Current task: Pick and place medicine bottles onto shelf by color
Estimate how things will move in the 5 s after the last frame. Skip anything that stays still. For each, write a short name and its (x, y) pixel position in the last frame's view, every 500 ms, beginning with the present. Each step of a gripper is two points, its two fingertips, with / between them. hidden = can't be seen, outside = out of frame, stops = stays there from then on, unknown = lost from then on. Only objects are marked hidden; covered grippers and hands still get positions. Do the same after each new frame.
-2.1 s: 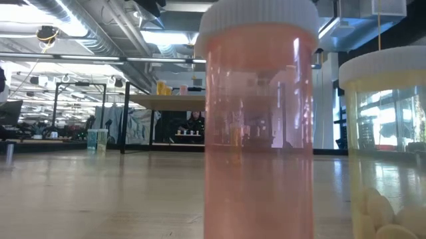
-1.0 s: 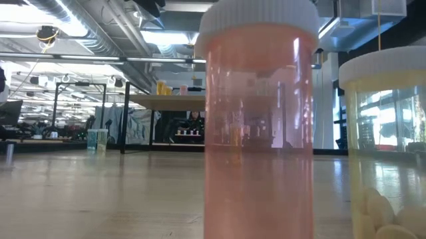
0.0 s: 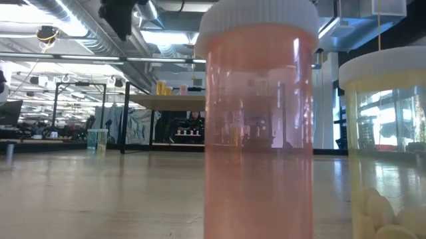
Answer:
robot's left gripper: (125, 43)/(128, 38) (112, 61)/(110, 55) (111, 93)/(108, 90) (113, 110)/(110, 110) (102, 122)/(97, 123) (107, 121)/(103, 123) (107, 121)/(104, 122) (106, 127)/(103, 128) (103, 135)/(100, 135) stops
robot's right gripper: (258, 9)/(262, 17) outside outside outside outside outside outside outside outside outside outside

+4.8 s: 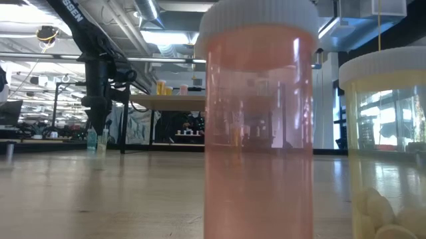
pale yellow medicine bottle: (102, 141) (96, 134) (89, 127) (81, 99) (99, 65) (146, 46) (196, 48) hidden hidden hidden hidden
robot's left gripper: (102, 135)/(101, 135) (97, 132)/(96, 132) (89, 119)/(87, 118) (71, 95)/(70, 93) (101, 52)/(100, 49) (153, 37)/(152, 34) (198, 40)/(197, 38) (208, 65)/(207, 64) (212, 79)/(211, 78) stops

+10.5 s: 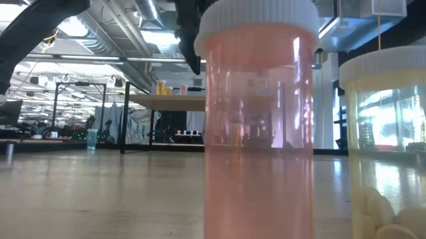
robot's left gripper: (198, 72)/(196, 69) (202, 74)/(199, 70) (204, 72)/(203, 70) (205, 74)/(205, 74) (206, 85)/(206, 85) (210, 89)/(210, 89) stops

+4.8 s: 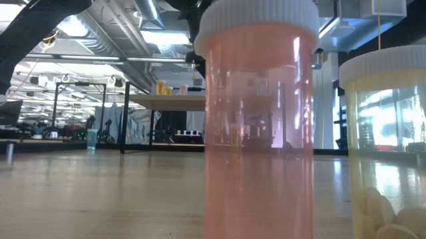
robot's left gripper: (216, 89)/(216, 89) (202, 88)/(202, 88) (187, 54)/(187, 54) (160, 20)/(160, 20) (108, 13)/(108, 13) outside outside outside stops
robot's right gripper: outside outside outside outside outside outside outside (242, 21)/(231, 35) (235, 81)/(224, 89) (229, 110)/(219, 116) (226, 111)/(217, 116)

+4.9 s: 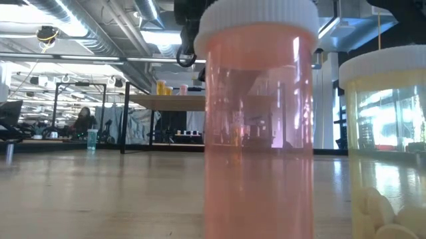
orange medicine bottle: (236, 137) (236, 137) (236, 137) (236, 137) (229, 121) (208, 86) (186, 58) (184, 56) (179, 53) (158, 38) (133, 11)
robot's left gripper: outside outside outside outside outside (23, 2)/(23, 2) (44, 11)/(43, 10) (53, 22)/(49, 18) (87, 23)/(86, 19) (107, 8)/(105, 1) outside
robot's right gripper: (226, 110)/(217, 115) (235, 124)/(224, 127) (232, 131)/(223, 134) (228, 132)/(222, 133) (228, 120)/(223, 122) (189, 48)/(188, 53) (185, 41)/(186, 45) (185, 41)/(185, 45) (182, 39)/(183, 44) (157, 20)/(159, 25) outside/(138, 1)

